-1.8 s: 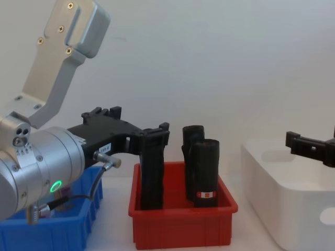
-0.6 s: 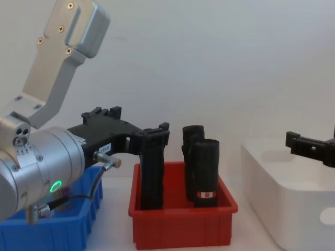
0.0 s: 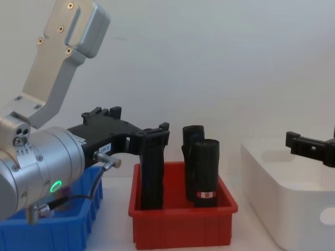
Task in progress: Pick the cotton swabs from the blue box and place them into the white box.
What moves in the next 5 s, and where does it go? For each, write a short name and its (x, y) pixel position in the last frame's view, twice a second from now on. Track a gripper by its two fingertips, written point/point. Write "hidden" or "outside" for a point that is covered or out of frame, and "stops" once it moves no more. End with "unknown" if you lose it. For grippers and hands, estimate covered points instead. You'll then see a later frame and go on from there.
cotton swab jar with light blue lid: (39, 209) (39, 209) (39, 209) (39, 209) (39, 209) (40, 208) (41, 208) (43, 203) (54, 186) (77, 161) (111, 142)
left gripper: (117, 112)/(165, 130) (107, 117)/(153, 133) (76, 134)/(120, 146) (47, 151)/(90, 160) (29, 170)/(71, 179) (19, 184)/(60, 192) (18, 192)/(53, 198) (27, 186)/(56, 192) (38, 165)/(67, 170) (64, 136)/(91, 141) (103, 115)/(125, 118)

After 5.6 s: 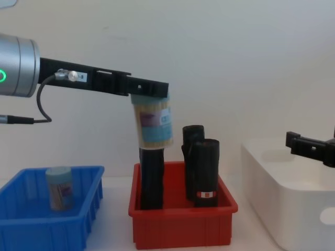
cotton swab jar with light blue lid: (152, 118) (160, 116) (169, 113) (169, 113) (169, 112) (166, 112) (163, 112) (163, 112) (162, 110) (164, 110) (186, 113)
left gripper: (149, 89)/(166, 90) (157, 86)/(175, 87) (165, 83)/(183, 83) (166, 82)/(184, 83) (166, 82)/(184, 83) (167, 82)/(184, 83) (167, 82)/(185, 83) (166, 82)/(184, 82) (166, 82)/(185, 82) (160, 81)/(188, 83) (148, 78)/(189, 83)
right gripper: (289, 139)/(334, 132) (267, 138)/(312, 128) (245, 136)/(289, 124) (199, 134)/(239, 118) (153, 132)/(190, 111) (152, 129)/(189, 110) (150, 126)/(188, 109) (149, 120)/(182, 109) (145, 114)/(173, 108) (145, 113)/(173, 108) (167, 117)/(194, 112)

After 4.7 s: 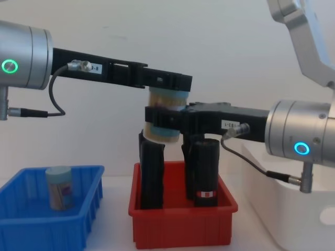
cotton swab jar with light blue lid: (166, 111) (199, 115) (250, 115) (292, 134) (308, 173) (319, 195) (326, 196) stops
left gripper: (154, 80)/(189, 84) (144, 77)/(189, 83) (144, 77)/(189, 83) (144, 77)/(189, 83) (144, 77)/(189, 83) (144, 77)/(189, 83) (144, 78)/(189, 84) (144, 88)/(186, 96) (138, 99)/(180, 112) (129, 107)/(173, 123) (123, 110)/(169, 126)
right gripper: (148, 114)/(176, 109) (180, 119)/(207, 115) (231, 120)/(258, 116) (274, 139)/(299, 136) (293, 152)/(325, 149) (295, 149)/(333, 145) (299, 135)/(334, 132) (299, 133)/(334, 129) (294, 137)/(334, 131) (290, 139)/(334, 132) (289, 139)/(334, 132)

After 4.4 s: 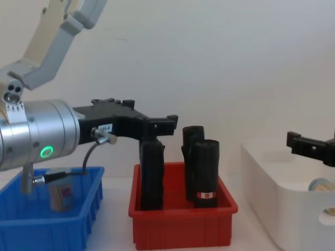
black bag roll with red label: (205, 184) (205, 184) (205, 184) (205, 184) (205, 184) (205, 184) (204, 184) (203, 184) (202, 168) (215, 130) (247, 111)
left gripper: (130, 107)/(174, 122) (124, 109)/(170, 126) (118, 112)/(166, 129) stops
right gripper: (290, 139)/(334, 132) (289, 139)/(334, 132) (289, 139)/(334, 132) (278, 144)/(323, 135) (252, 150)/(292, 140) (215, 155)/(251, 142) (197, 157)/(227, 143) (192, 158)/(215, 146) (190, 143)/(212, 133) (204, 105)/(227, 94) (237, 85)/(260, 75)

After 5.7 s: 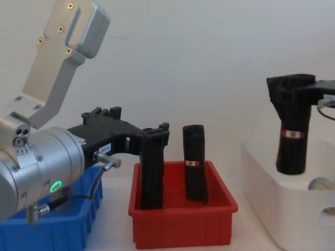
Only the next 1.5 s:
black bag roll with red label: (293, 123) (320, 184) (287, 192) (287, 192)
right gripper: (280, 95)/(303, 87) (277, 104)/(318, 96) (278, 107)/(319, 99) (278, 108)/(319, 100)

